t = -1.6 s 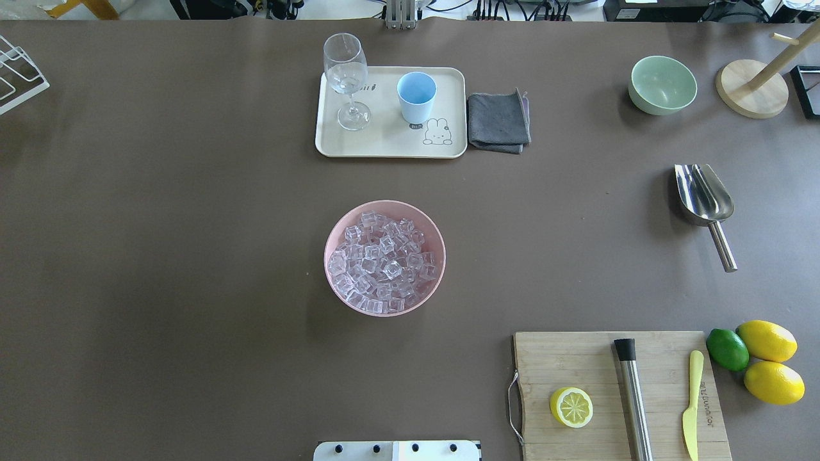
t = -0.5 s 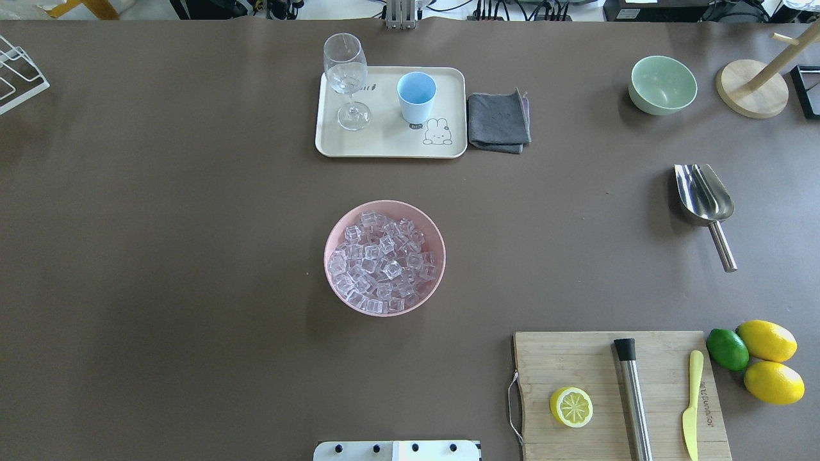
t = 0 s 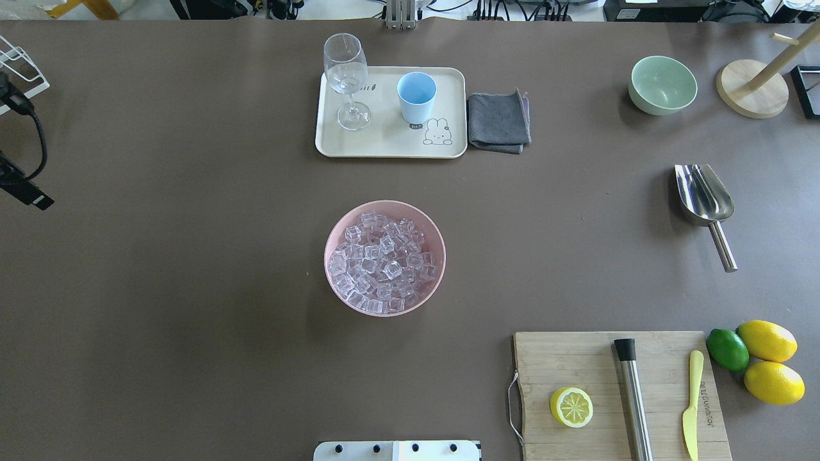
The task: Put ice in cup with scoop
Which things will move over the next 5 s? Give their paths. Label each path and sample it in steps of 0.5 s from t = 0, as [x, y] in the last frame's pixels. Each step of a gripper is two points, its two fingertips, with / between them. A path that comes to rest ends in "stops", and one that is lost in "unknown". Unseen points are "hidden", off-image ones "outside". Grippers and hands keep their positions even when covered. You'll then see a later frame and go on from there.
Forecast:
metal ice scoop: [706, 207] [706, 207] [706, 207] [706, 207] [706, 207] [706, 207] [706, 207] [707, 208] [713, 211] [716, 183] [715, 170]
robot's left gripper: [18, 175]/[46, 203] [105, 201]/[118, 237] [199, 228]/[200, 269] [255, 235]/[252, 279] [289, 239]/[287, 284] [311, 252]/[308, 298] [316, 260]/[312, 307] [315, 256]/[312, 302] [320, 253]/[321, 299] stops
robot's right gripper: outside outside [796, 198]/outside [746, 213]/[796, 220] [704, 230]/[751, 236] [692, 245]/[736, 250] [699, 252]/[734, 255] [713, 257]/[725, 258] [716, 266]/[727, 266] [736, 243]/[748, 240] [748, 218]/[758, 212]

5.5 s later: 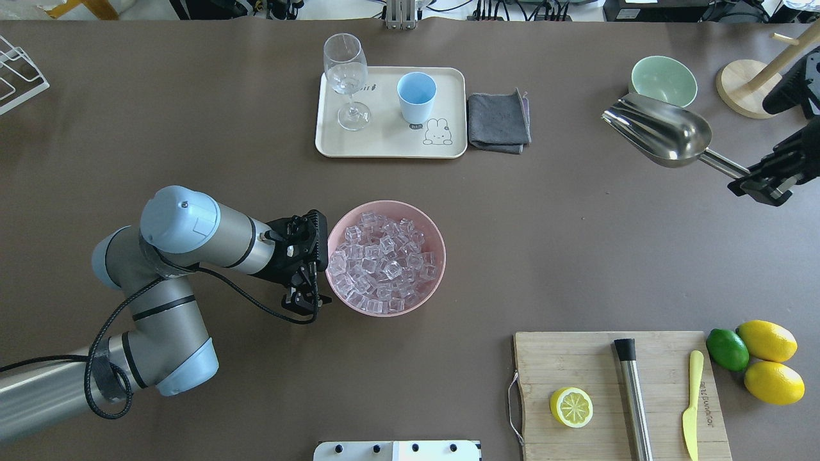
metal ice scoop: [679, 142] [623, 166] [567, 190] [512, 214] [494, 223] [458, 232] [438, 239] [423, 240] [415, 244] stops
robot's right gripper: [733, 191]/[741, 181] [677, 195]/[682, 181] [620, 203]/[621, 189] [577, 213]/[577, 198] [543, 225]/[541, 210] [525, 224]/[523, 209] [503, 218]/[501, 203] [484, 217]/[483, 204] [474, 228]/[472, 214] [477, 233]/[475, 219] [482, 236]/[480, 222]

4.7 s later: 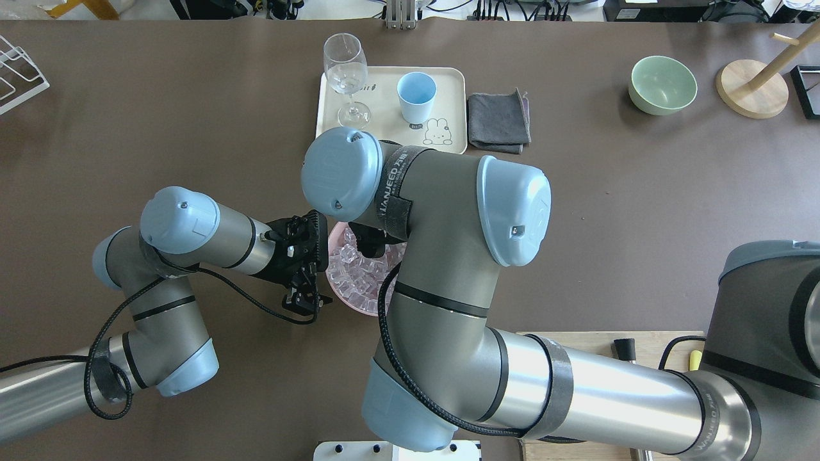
metal ice scoop: [410, 243] [410, 245] [408, 247] [406, 250] [402, 255] [399, 261] [395, 265] [393, 263] [400, 250] [408, 237] [440, 200]
pink bowl of ice: [384, 259] [384, 258] [383, 257] [380, 257] [377, 260] [377, 270] [377, 274] [375, 272] stops
robot's right gripper: [482, 235]/[480, 221] [482, 235]/[480, 222] [471, 233]/[469, 220] [468, 236]/[466, 223] [464, 249]/[463, 236] [467, 264]/[466, 251] [463, 269]/[462, 256] [454, 274]/[454, 262] [463, 270]/[464, 257] [474, 260]/[475, 247] [507, 222]/[510, 211]

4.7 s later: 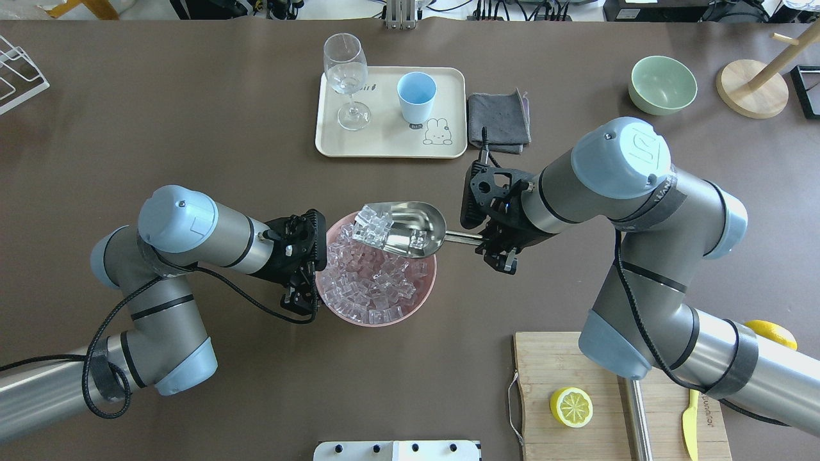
metal ice scoop: [411, 230] [465, 173] [519, 115] [510, 82] [488, 55] [480, 66] [473, 79] [468, 91] [469, 94] [470, 93] [469, 87]
robot's left gripper: [323, 253]/[324, 299] [312, 247]/[312, 292] [294, 245]/[292, 290] [270, 248]/[267, 295] [241, 227]/[240, 275] [157, 174]/[167, 215] [2, 145]/[22, 169] outside outside outside outside
robot's right gripper: [480, 250]/[481, 238] [537, 194]/[542, 183] [579, 151]/[585, 141] [579, 98]/[585, 89] [538, 90]/[544, 82] [527, 109]/[533, 100] [524, 111]/[530, 102] [520, 116]/[526, 106] [527, 114]/[532, 104] [532, 113]/[536, 103] [526, 100]/[531, 90]

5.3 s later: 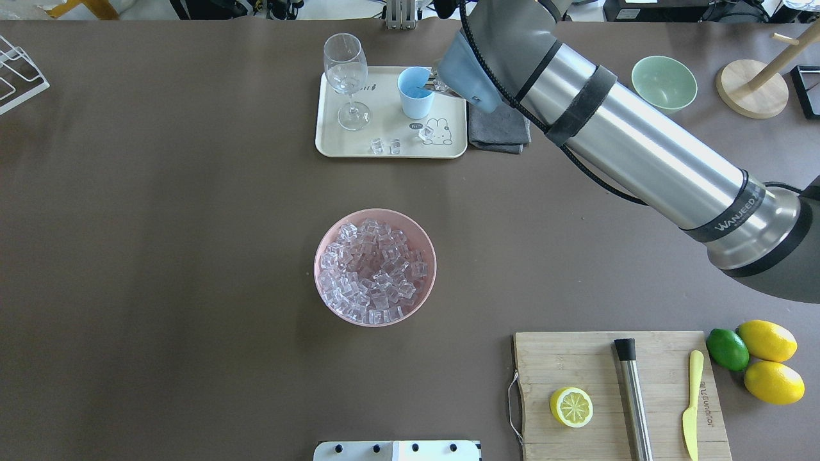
metal ice scoop: [465, 79] [466, 69] [491, 69] [597, 80] [703, 114] [777, 161] [766, 176] [731, 188] [722, 194] [713, 201] [705, 207]
robot's right gripper: [519, 89]/[524, 79] [518, 75]/[523, 65] [543, 75]/[548, 64] [637, 98]/[645, 88] [732, 166]/[745, 161] [804, 218]/[817, 217] [778, 227]/[791, 227] [743, 237]/[755, 237] [731, 249]/[742, 248] [725, 251]/[741, 250] [710, 249]/[756, 245]

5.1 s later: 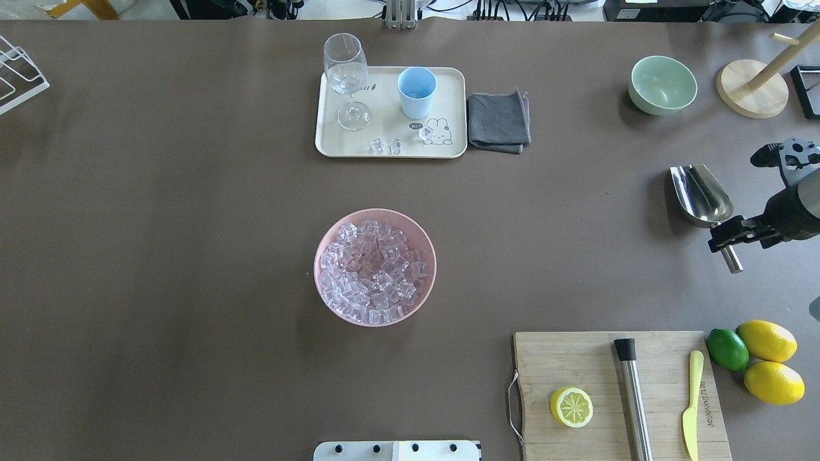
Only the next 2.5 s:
robot's right gripper: [710, 248]/[757, 244] [765, 221]/[815, 221] outside outside outside outside

